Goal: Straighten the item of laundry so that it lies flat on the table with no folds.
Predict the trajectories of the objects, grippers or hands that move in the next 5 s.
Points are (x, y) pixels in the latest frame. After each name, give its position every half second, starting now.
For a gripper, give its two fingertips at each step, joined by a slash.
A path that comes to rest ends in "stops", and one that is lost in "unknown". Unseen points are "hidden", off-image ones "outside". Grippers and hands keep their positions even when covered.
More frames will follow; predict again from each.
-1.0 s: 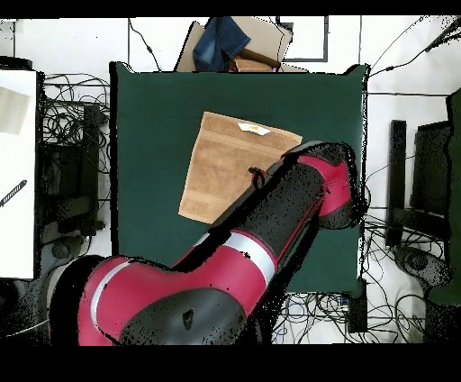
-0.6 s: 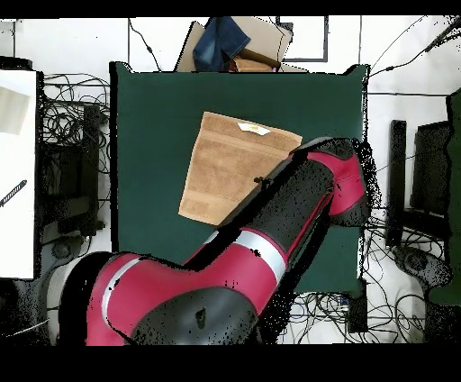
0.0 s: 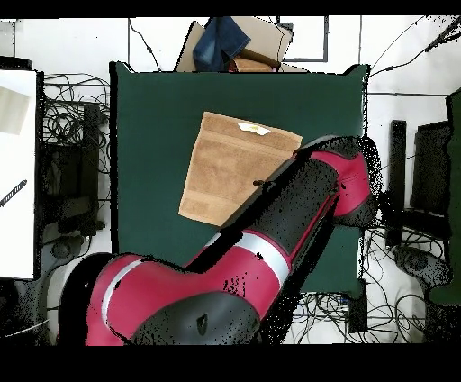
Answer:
robot gripper: (274, 188)/(288, 192) (270, 186)/(284, 190) (262, 183)/(277, 187) (255, 180)/(270, 185) (252, 181)/(267, 186) (251, 182)/(265, 187) (250, 182)/(263, 187) (252, 181)/(259, 184) (251, 180)/(257, 182) (245, 178)/(251, 180) (241, 177)/(246, 179)

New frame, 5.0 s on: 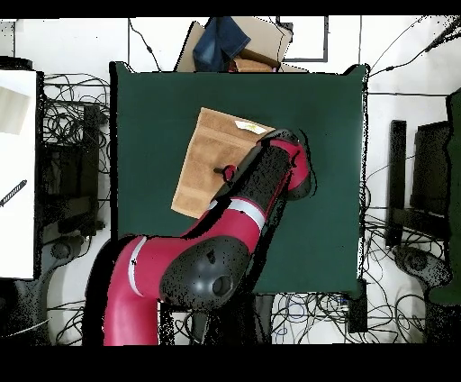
tan towel with white label: (233, 172) (229, 170) (227, 169) (225, 169) (225, 169) (225, 169) (218, 164) stops
robot gripper: (241, 177)/(246, 179) (229, 174)/(235, 176) (218, 171)/(224, 173) (214, 170)/(220, 172) (213, 170)/(219, 172) (210, 169)/(216, 172) (200, 163)/(205, 166) (192, 161)/(201, 165) (190, 160)/(202, 167) (207, 158)/(220, 166) (229, 158)/(243, 166)

